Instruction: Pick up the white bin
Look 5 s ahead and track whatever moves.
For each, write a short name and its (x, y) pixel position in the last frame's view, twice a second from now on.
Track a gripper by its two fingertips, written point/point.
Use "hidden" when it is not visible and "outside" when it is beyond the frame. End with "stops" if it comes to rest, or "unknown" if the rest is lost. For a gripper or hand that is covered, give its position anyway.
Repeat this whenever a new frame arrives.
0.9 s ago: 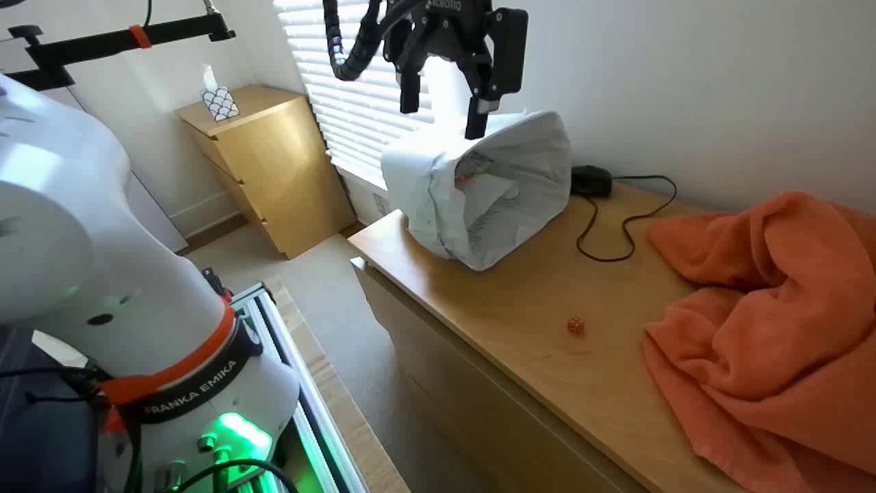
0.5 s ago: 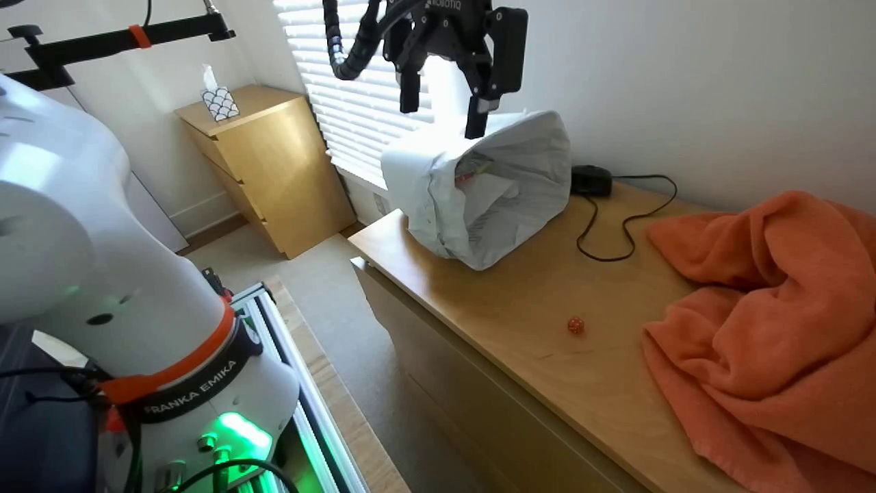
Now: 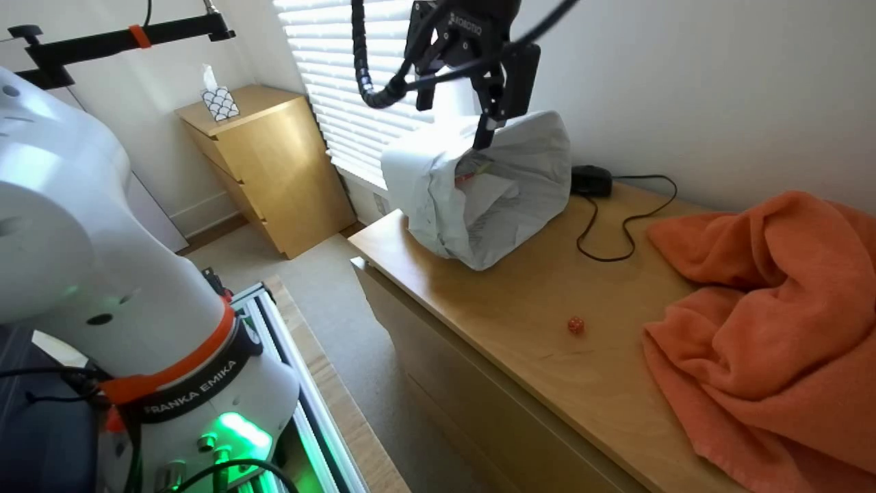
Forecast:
white bin with liner: (475, 188) (475, 188) (475, 188) (475, 188) (475, 188) (475, 188) (479, 185) (495, 174) (510, 160) (512, 147) (514, 145)
gripper: (479, 148)/(425, 114) (499, 137)/(453, 93) (489, 138)/(452, 88) (498, 153)/(468, 102) (486, 161)/(462, 112) (484, 155)/(474, 134) (481, 137)/(480, 132) (491, 116)/(489, 112) (497, 102)/(495, 98) (485, 88)/(483, 86) (478, 79)/(475, 77)

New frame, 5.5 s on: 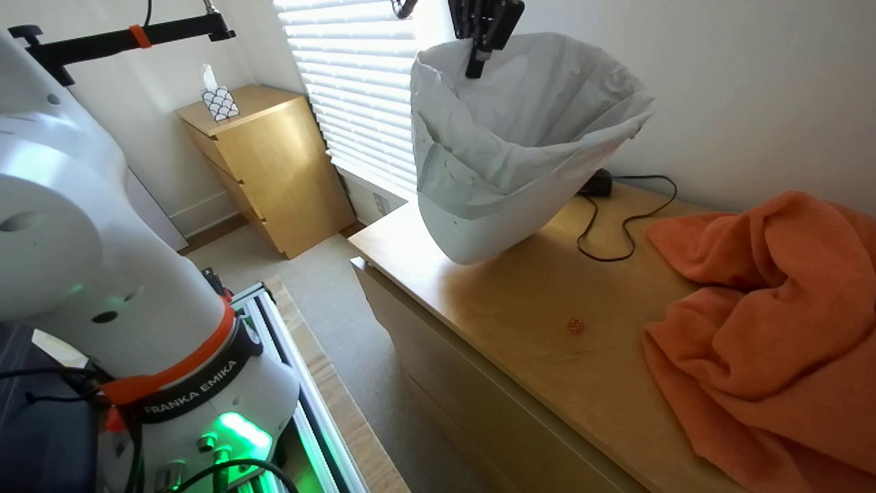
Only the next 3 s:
white bin with liner: (516, 142) (515, 151) (513, 159) (506, 162) stops
gripper: (474, 80)/(471, 79) (469, 100)/(467, 100) (471, 111)/(458, 109) (489, 97)/(455, 94) (505, 30)/(460, 33) outside outside

